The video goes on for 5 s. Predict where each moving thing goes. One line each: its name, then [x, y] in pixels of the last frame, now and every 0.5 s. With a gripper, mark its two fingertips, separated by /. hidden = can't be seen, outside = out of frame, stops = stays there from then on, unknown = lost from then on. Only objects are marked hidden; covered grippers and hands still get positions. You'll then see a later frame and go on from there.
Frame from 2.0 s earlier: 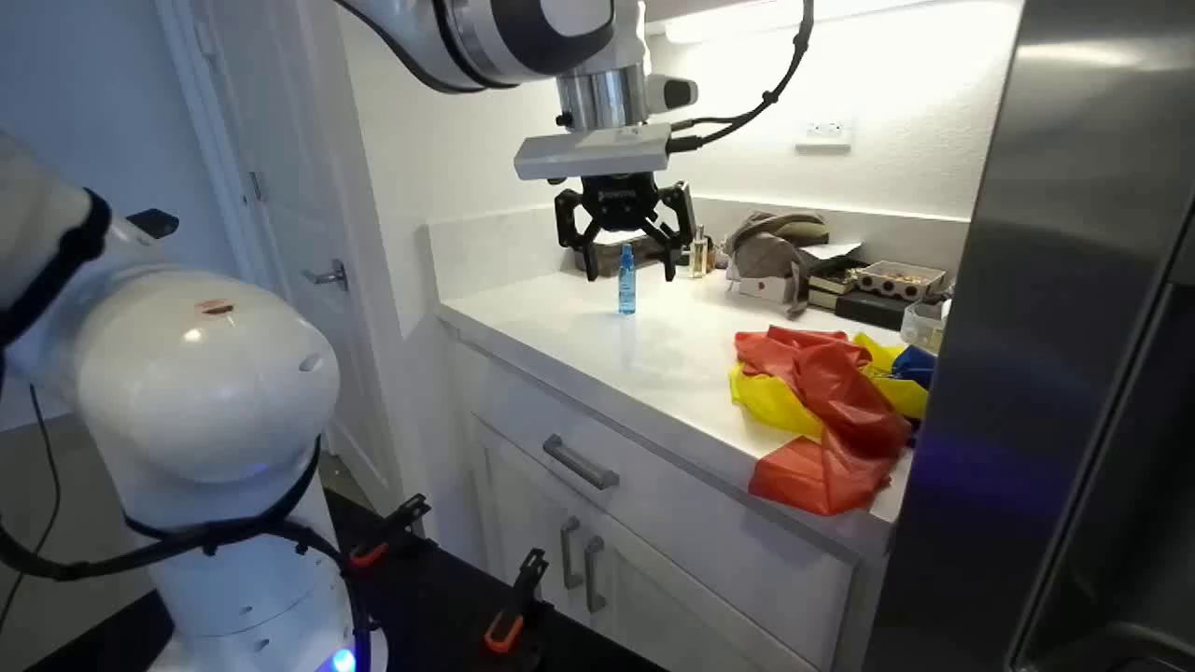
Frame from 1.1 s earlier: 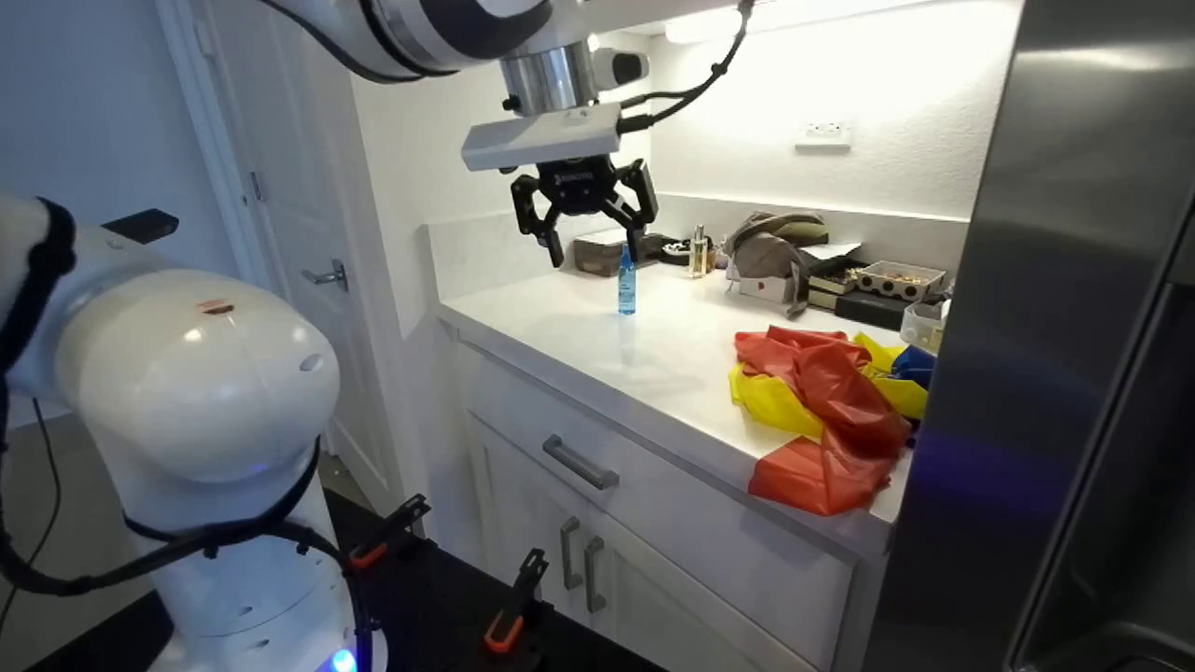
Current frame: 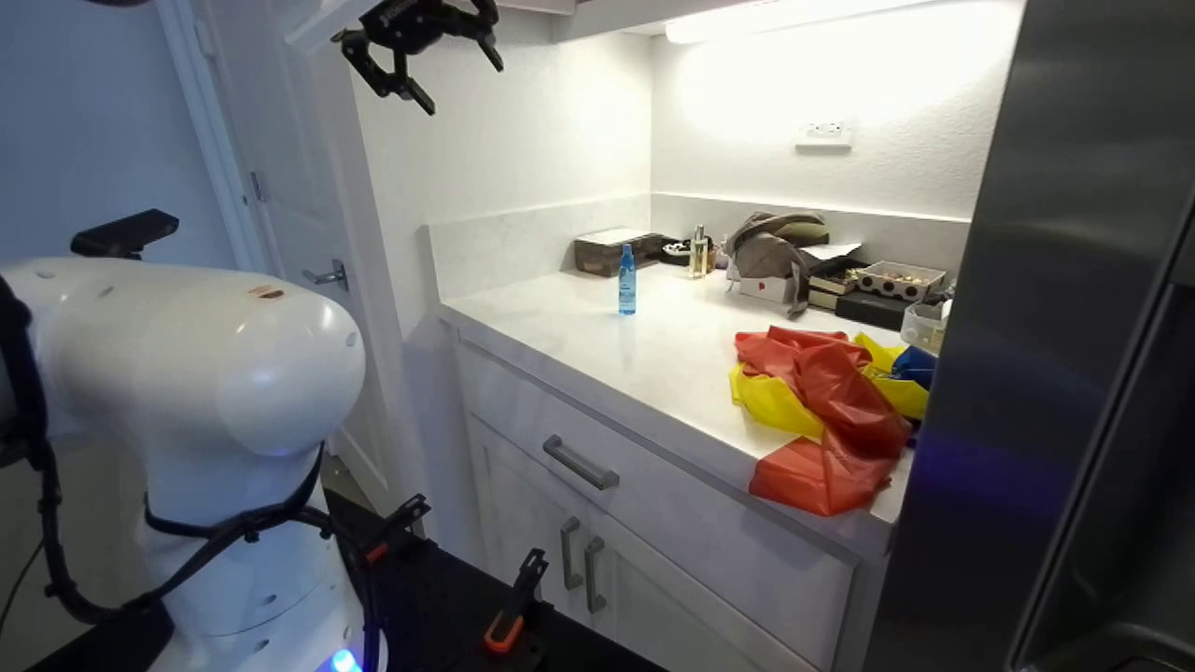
robot gripper: [431, 112]/[500, 69] [393, 54]/[453, 8] [372, 30]/[426, 0] outside outside outside outside outside outside outside outside

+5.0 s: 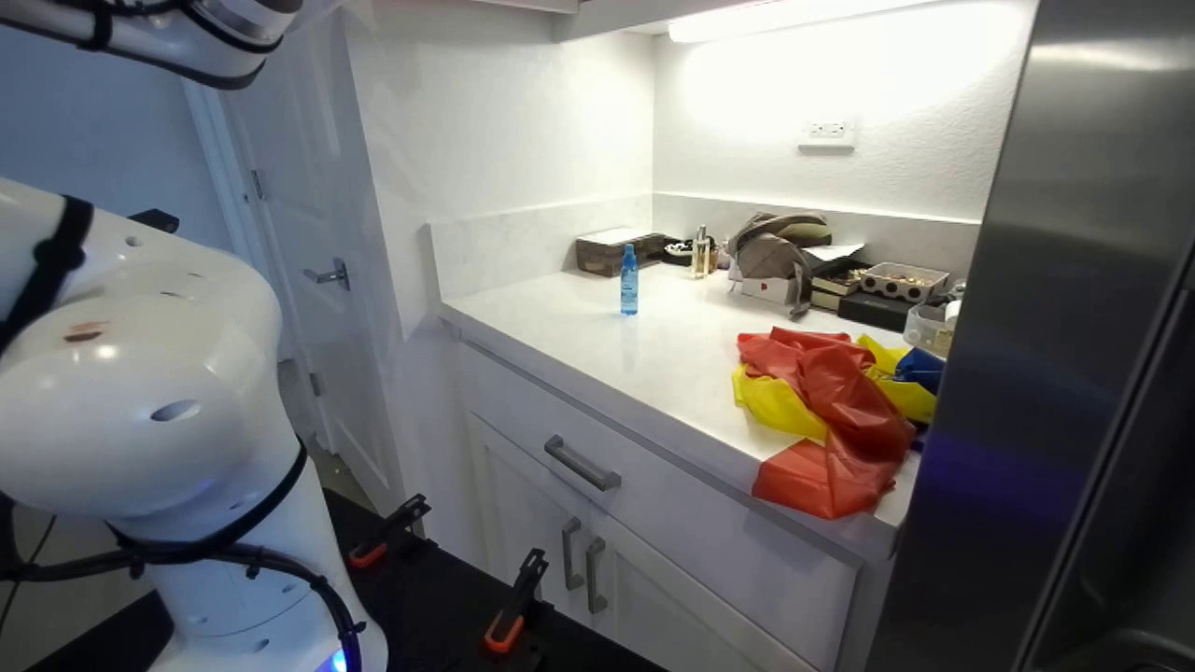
white cabinet door: [523, 4] [523, 4] [530, 4] [543, 4] [556, 4] [562, 4] stops

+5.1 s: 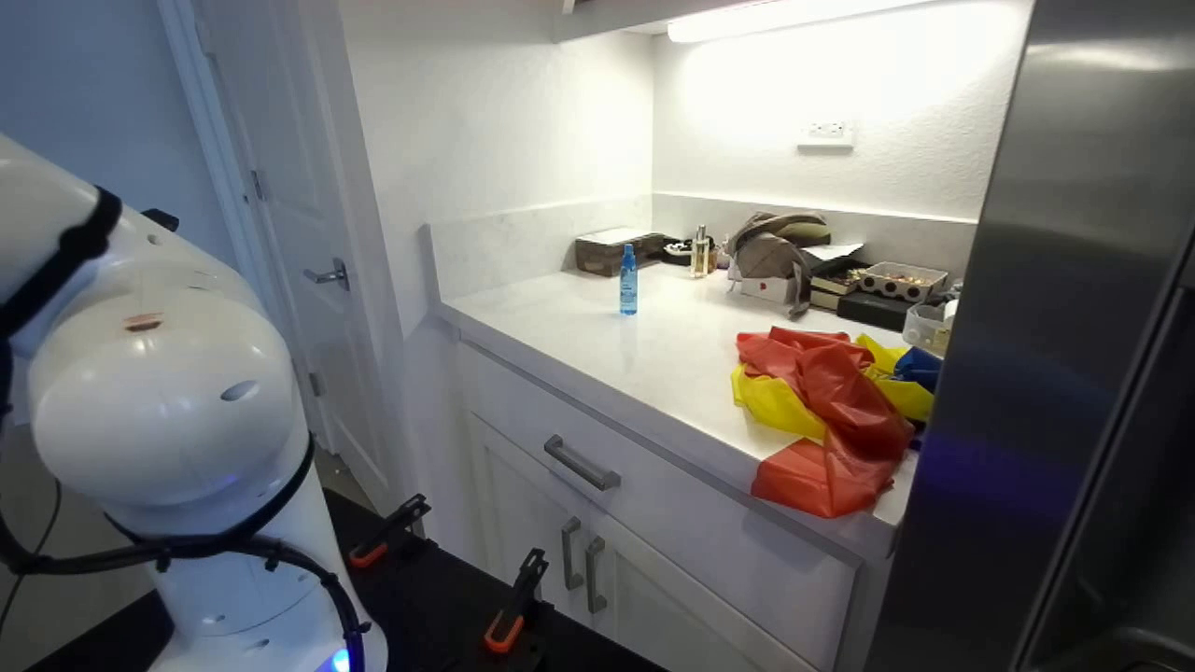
white cabinet door: [568, 4] [571, 4] [577, 4] [586, 4] [593, 4] [598, 4] stops

